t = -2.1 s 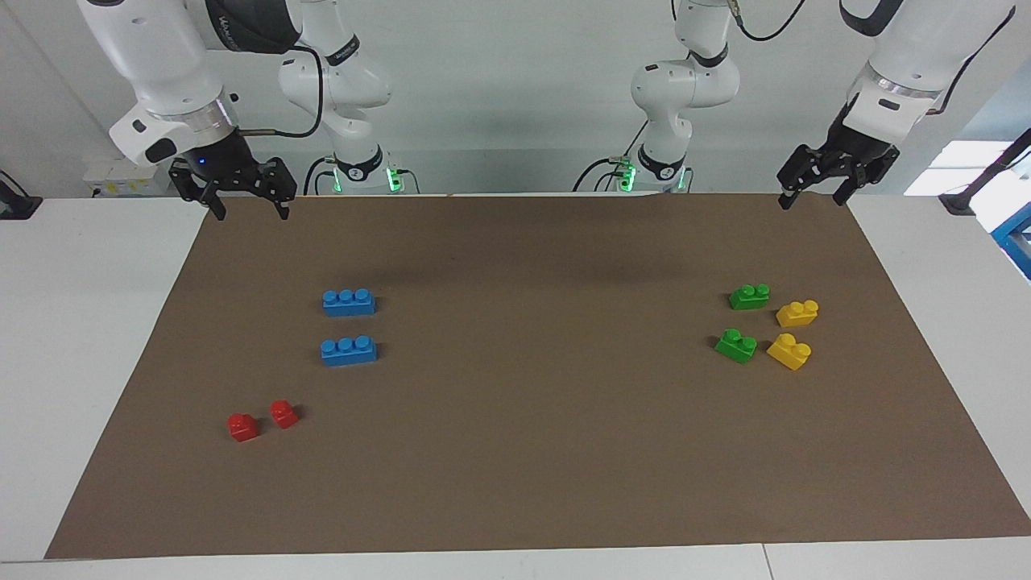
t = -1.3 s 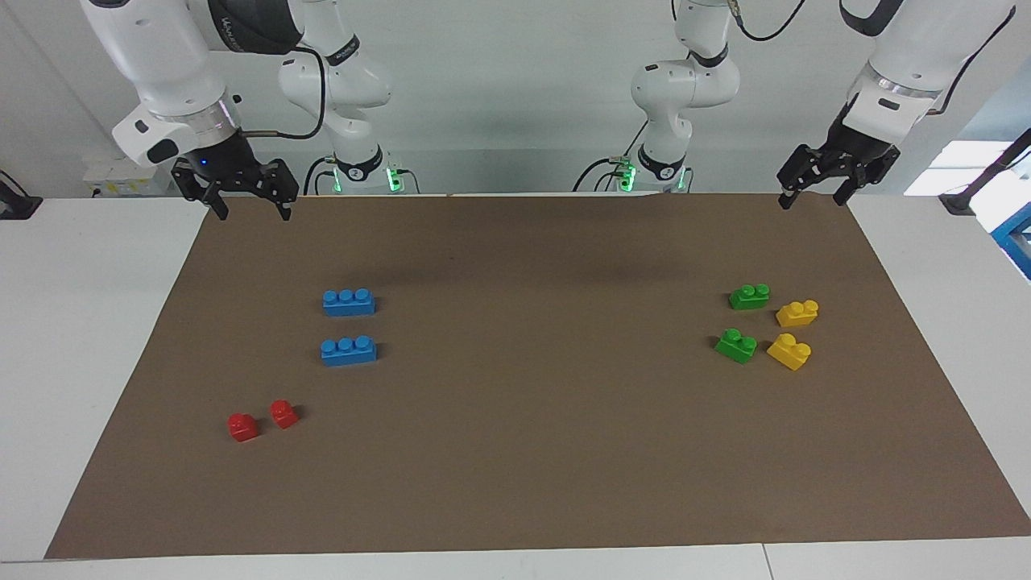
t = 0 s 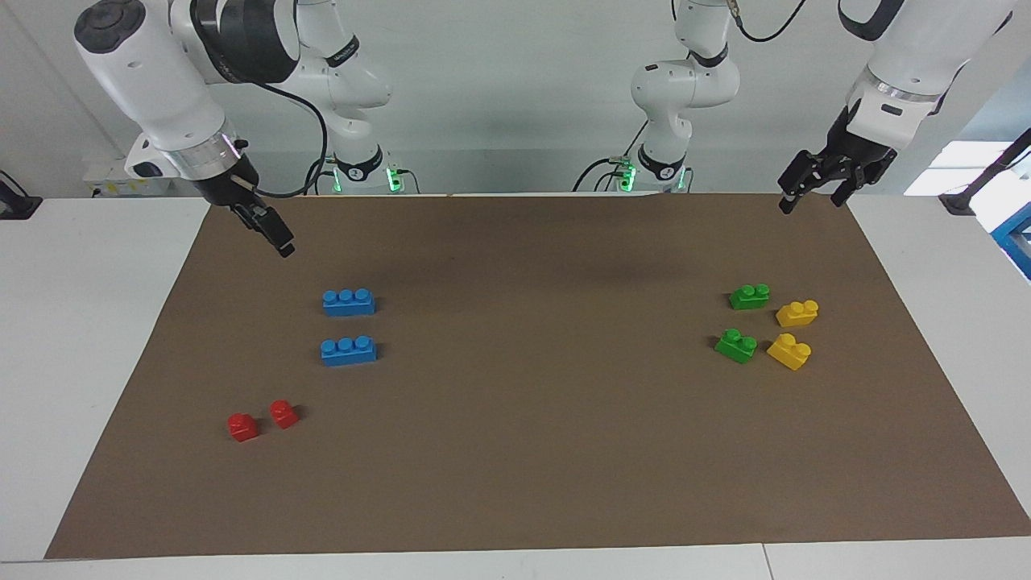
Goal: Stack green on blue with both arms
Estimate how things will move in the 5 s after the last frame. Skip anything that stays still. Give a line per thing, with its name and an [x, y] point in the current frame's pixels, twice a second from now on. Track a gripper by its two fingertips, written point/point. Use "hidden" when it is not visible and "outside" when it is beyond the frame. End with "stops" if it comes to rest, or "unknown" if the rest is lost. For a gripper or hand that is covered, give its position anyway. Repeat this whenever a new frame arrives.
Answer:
blue toy brick: [348, 351] [348, 351] [348, 351] [348, 351] [348, 351] [348, 351] [348, 351] [348, 351] [348, 351] [358, 345] [398, 328]
green toy brick: [736, 345] [736, 345] [736, 345] [736, 345] [736, 345] [736, 345] [736, 345] [736, 345] [736, 346] [735, 336] [720, 320]
robot's left gripper: [788, 210]/[836, 203] [775, 237]/[814, 223] [760, 281]/[780, 255] [740, 326]/[751, 294] [745, 345]/[754, 311] [742, 367]/[750, 333] [746, 368]/[752, 337] [746, 366]/[750, 346] [747, 364]/[749, 351] [752, 350]/[754, 337] [739, 335]/[736, 320]
robot's right gripper: [255, 226]/[287, 252] [274, 249]/[288, 285] [300, 283]/[301, 324] [311, 304]/[310, 346] [317, 317]/[319, 357] [326, 325]/[327, 364] [329, 333]/[330, 371] [333, 337]/[333, 375] [337, 343]/[337, 370] [345, 351]/[345, 365] [390, 327]/[391, 342]

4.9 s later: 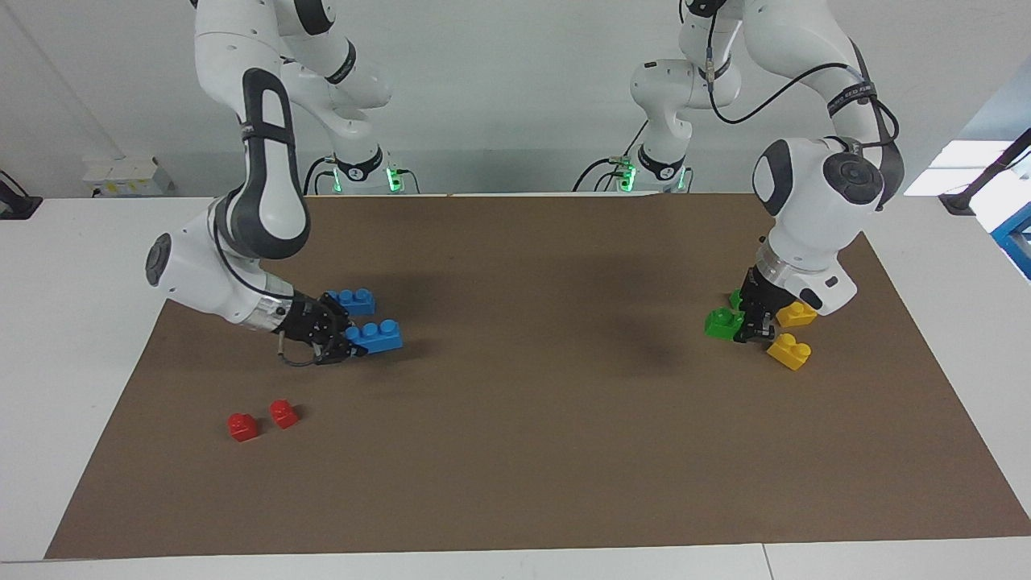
blue toy brick: [374, 337] [478, 298] [535, 303] [533, 309] stops
green toy brick: [725, 324] [704, 307] [667, 301] [617, 295] [575, 290] [550, 288] [546, 292] [545, 297] stops
robot's left gripper: [741, 340]/[739, 325] [725, 321]/[719, 305] [687, 314]/[679, 298] [640, 308]/[633, 293] [589, 303]/[583, 289] [567, 301]/[563, 287] [560, 304]/[557, 292] [560, 307]/[557, 295] [556, 315]/[554, 303] [557, 319]/[554, 302] [570, 318]/[567, 284]
robot's right gripper: [365, 338]/[366, 352] [466, 301]/[468, 316] [522, 301]/[523, 315] [521, 307]/[521, 321] [529, 309]/[529, 322] [524, 314]/[524, 327] [524, 314]/[525, 327] [524, 314]/[525, 327] [524, 314]/[525, 327] [524, 314]/[525, 327] [520, 307]/[520, 337]

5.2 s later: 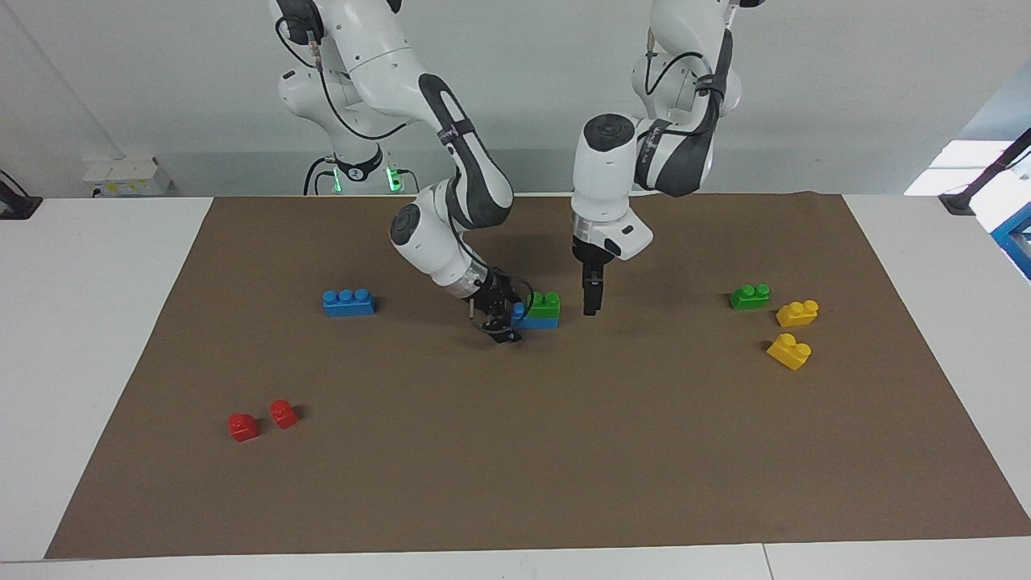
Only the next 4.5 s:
robot's left gripper: [591, 314]/[589, 280] [645, 307]/[650, 271] [712, 278]/[729, 246] [773, 246]/[808, 226] [793, 230]/[838, 217] [799, 224]/[847, 211] [793, 227]/[846, 220] [782, 224]/[835, 219] [783, 214]/[835, 210] unknown
robot's right gripper: [518, 305]/[518, 339] [507, 308]/[505, 344] [472, 305]/[469, 343] [399, 297]/[413, 328] [337, 282]/[371, 301] [295, 246]/[344, 253] [258, 237]/[312, 238] [243, 225]/[299, 227] [231, 224]/[288, 228] unknown

